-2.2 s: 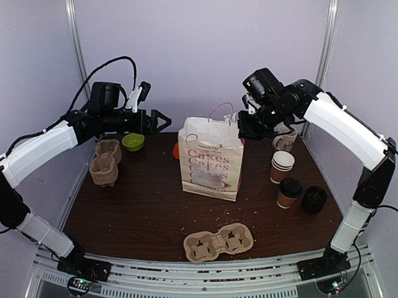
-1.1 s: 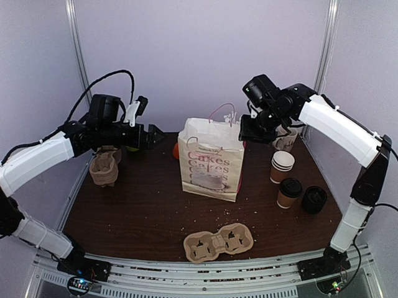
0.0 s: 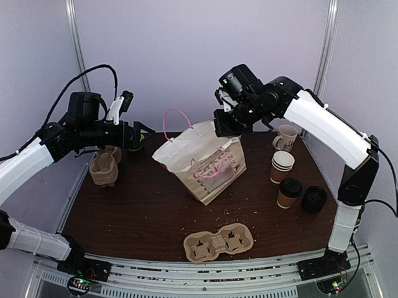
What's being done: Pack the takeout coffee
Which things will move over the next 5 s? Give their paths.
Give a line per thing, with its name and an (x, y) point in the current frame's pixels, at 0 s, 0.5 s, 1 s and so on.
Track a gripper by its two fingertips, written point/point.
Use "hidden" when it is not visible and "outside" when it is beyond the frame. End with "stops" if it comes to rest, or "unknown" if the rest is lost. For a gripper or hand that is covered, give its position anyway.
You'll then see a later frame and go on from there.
paper bag with pink handles: (202, 161) (199, 160) (200, 160) (200, 161) (199, 161) (185, 150) (168, 141) (166, 149) (166, 151) stops
robot's left gripper: (137, 132)/(155, 135) (145, 135)/(162, 146) (156, 150)/(168, 159) (160, 156)/(166, 160) (163, 158)/(163, 158) (150, 138)/(150, 138) (139, 144)/(139, 144) (137, 156)/(137, 156) (136, 158)/(136, 158) stops
robot's right gripper: (219, 132)/(219, 132) (212, 128)/(212, 128) (210, 130)/(210, 130) (213, 131)/(213, 131) (210, 133)/(216, 133) (213, 135)/(234, 134) (225, 200)/(243, 195) (210, 241)/(230, 234) (209, 244)/(227, 238) (210, 246)/(226, 241) (211, 247)/(225, 242)

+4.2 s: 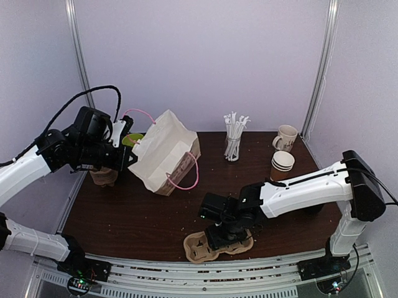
paper bag with pink handles: (165, 153) (165, 153) (165, 153) (165, 153) (166, 153) (168, 154) (169, 155) (169, 156) (167, 155) (187, 173) (198, 166)
brown cardboard cup carrier: (218, 243) (219, 241) (219, 239) (221, 237) (227, 239) (228, 245) (228, 244) (227, 240) (230, 222) (258, 167) (254, 151)
robot's left gripper: (136, 159)/(136, 159) (136, 161)/(136, 161) (137, 160)/(137, 160) (136, 159)/(136, 159) (137, 161)/(137, 161) (138, 162)/(138, 162) (139, 165)/(139, 165) (139, 165)/(139, 165) (137, 165)/(137, 165) (151, 173)/(151, 173) (165, 171)/(165, 171)
robot's right gripper: (210, 245)/(226, 240) (209, 247)/(225, 241) (211, 246)/(223, 242) (216, 236)/(227, 232) (223, 245)/(234, 240) (220, 248)/(237, 240) (222, 253)/(237, 244) (222, 249)/(232, 244) (225, 227)/(235, 223) (255, 174)/(266, 170) (253, 156)/(264, 149)

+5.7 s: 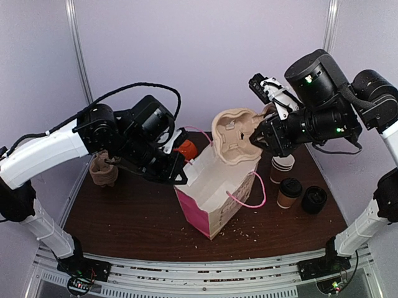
paper bag with pink handles: (215, 186) (213, 196) (214, 200) (214, 201) (214, 202) (211, 203) (208, 204) stops
brown cardboard cup carrier: (256, 133) (237, 147) (236, 148) (231, 154) (226, 164) (218, 177) (215, 180) (214, 179) (213, 179) (212, 180) (211, 183)
robot's left gripper: (185, 181)/(185, 181) (185, 185)/(187, 185) (182, 182)/(191, 182) (177, 179)/(186, 180) (174, 177)/(184, 178) (173, 180)/(183, 181) (173, 180)/(182, 181) (172, 178)/(181, 179) stops
robot's right gripper: (251, 139)/(262, 132) (235, 152)/(246, 143) (234, 153)/(245, 145) (232, 157)/(243, 148) (226, 169)/(236, 159) (218, 179)/(227, 169) (214, 184)/(224, 174) (209, 179)/(219, 169) (210, 173)/(219, 163) (209, 181)/(217, 170) (209, 187)/(218, 177)

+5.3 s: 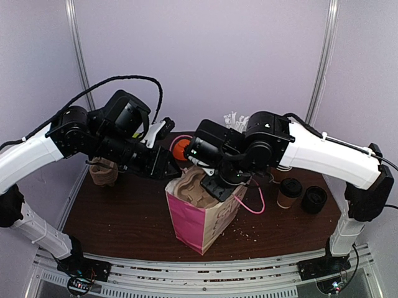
paper bag with pink handles: (205, 206) (208, 206) (209, 206) (209, 207) (212, 207) (214, 206) (215, 206) (214, 204) (213, 203) (212, 202) (210, 201)
brown cardboard cup carrier: (210, 185) (212, 192) (213, 196) (214, 198) (216, 199) (220, 201) (220, 202) (219, 205) (217, 208) (213, 210) hidden
robot's left gripper: (170, 173)/(181, 175) (172, 167)/(182, 168) (173, 164)/(187, 166) (177, 164)/(189, 163) (188, 157)/(188, 157) (187, 155)/(187, 155) (187, 153)/(187, 153) (185, 150)/(185, 150) (188, 148)/(188, 148) (191, 152)/(191, 152) (191, 152)/(191, 152)
robot's right gripper: (210, 189)/(218, 179) (214, 200)/(223, 191) (214, 202)/(222, 193) (215, 203)/(223, 194) (218, 204)/(226, 195) (222, 207)/(230, 198) (221, 209)/(228, 200) (222, 212)/(229, 203) (219, 220)/(226, 211) (216, 221)/(223, 212) (212, 222)/(219, 214)

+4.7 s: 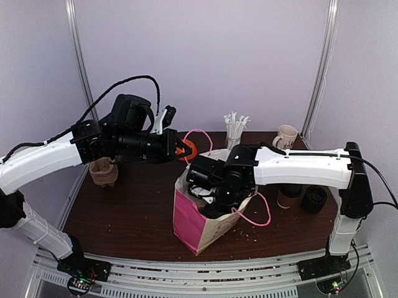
robot's right gripper: (213, 222)/(220, 214) (211, 223)/(218, 215) (211, 227)/(218, 219) (209, 229)/(217, 222) (208, 235)/(218, 225) (208, 238)/(219, 227) (205, 236)/(220, 222) (201, 225)/(219, 208) (197, 208)/(219, 190) (205, 168)/(232, 153) (234, 164)/(259, 152)

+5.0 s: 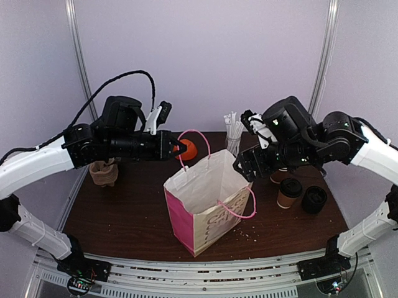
paper bag with pink handles: (208, 201) (207, 197) (205, 193) (200, 198) (201, 211) (202, 210) (206, 205) (205, 199) (200, 192) (200, 189) (193, 186)
brown cardboard cup carrier: hidden (204, 215) (202, 208) (198, 206) (197, 207) (197, 205) (201, 200) (200, 200) (195, 205) (197, 208) hidden
robot's left gripper: (185, 149)/(185, 149) (189, 146)/(189, 146) (193, 142)/(193, 142) (197, 154)/(197, 154) (199, 185)/(199, 185) (194, 178)/(194, 178) (196, 169)/(196, 169) (194, 156)/(194, 156) (185, 156)/(185, 156) (179, 149)/(179, 149) (166, 153)/(171, 149)
robot's right gripper: (234, 166)/(259, 154) (233, 159)/(248, 152) (234, 172)/(237, 170) (237, 184)/(237, 184) (239, 188)/(239, 188) (237, 187)/(237, 187) (238, 178)/(238, 178) (233, 174)/(233, 174) (222, 171)/(227, 168) (214, 162)/(239, 152) (237, 136)/(263, 134)

